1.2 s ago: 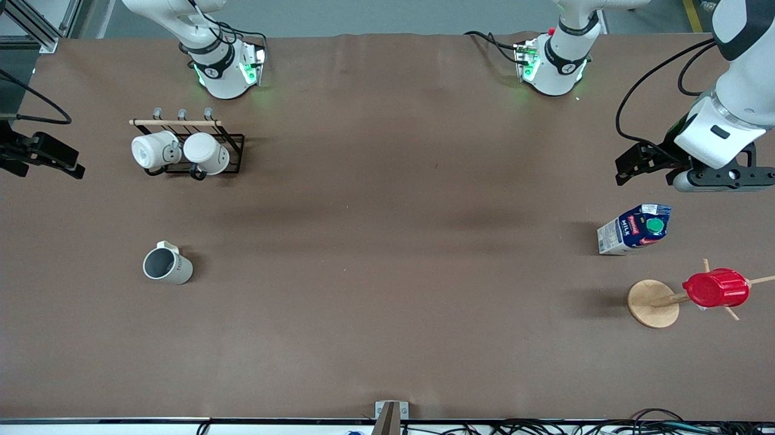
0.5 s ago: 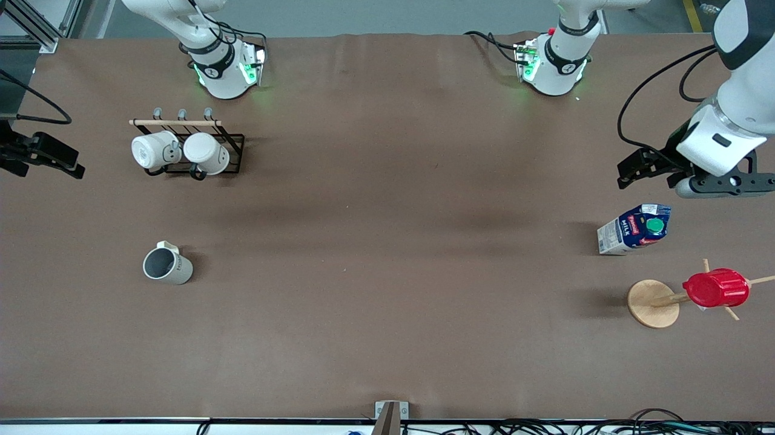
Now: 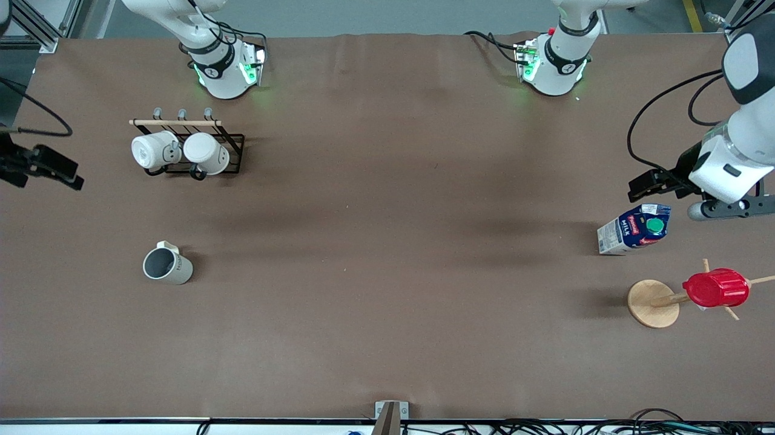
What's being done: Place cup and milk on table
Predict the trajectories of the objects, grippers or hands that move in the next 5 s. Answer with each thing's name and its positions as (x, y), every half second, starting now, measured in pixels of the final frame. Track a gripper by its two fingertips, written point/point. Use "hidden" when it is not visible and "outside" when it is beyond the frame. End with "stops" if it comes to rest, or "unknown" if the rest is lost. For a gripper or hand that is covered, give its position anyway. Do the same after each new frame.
grey mug: (167, 263) (167, 263) (167, 263) (167, 264) (170, 262) (206, 254) (290, 241) (359, 230) (371, 226) stops
blue and white milk carton: (633, 230) (633, 230) (633, 230) (633, 230) (633, 230) (629, 231) (619, 234) (598, 235) (534, 228) (464, 224) (432, 217)
robot's left gripper: (633, 199)/(676, 195) (656, 218)/(698, 213) (655, 226)/(693, 221) (642, 230)/(678, 225) (630, 227)/(665, 223) (635, 228)/(655, 226) (643, 229)/(659, 229) (610, 229)/(626, 231) (540, 222)/(556, 225) (455, 214)/(471, 216) (425, 209)/(440, 211)
robot's right gripper: (28, 184)/(79, 186) (72, 258)/(115, 256) (119, 274)/(154, 271) (136, 274)/(159, 272) (152, 270)/(154, 270) (180, 260)/(181, 259) (288, 239)/(290, 239) (348, 229)/(350, 230) (359, 224)/(362, 224) (347, 225)/(370, 227) (242, 233)/(283, 240)

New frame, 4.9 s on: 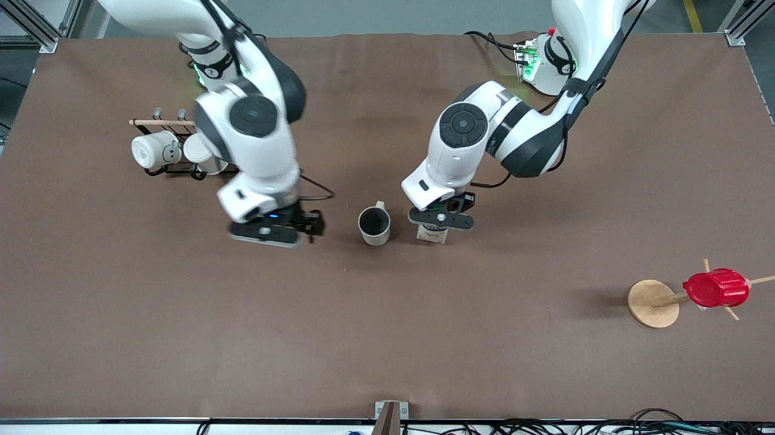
blue and white milk carton: (434, 217) (425, 214) (417, 215) stops
robot's left gripper: (430, 209)/(445, 211) (418, 205)/(433, 207) (414, 212)/(428, 213) (406, 211)/(421, 213) (408, 213)/(422, 215) (404, 217)/(434, 220) (441, 216)/(483, 216) (514, 213)/(557, 209) (541, 204)/(585, 202) (577, 198)/(624, 196) (630, 191)/(678, 191)
robot's right gripper: (271, 234)/(311, 239) (120, 210)/(168, 215) (19, 179)/(72, 181) stops

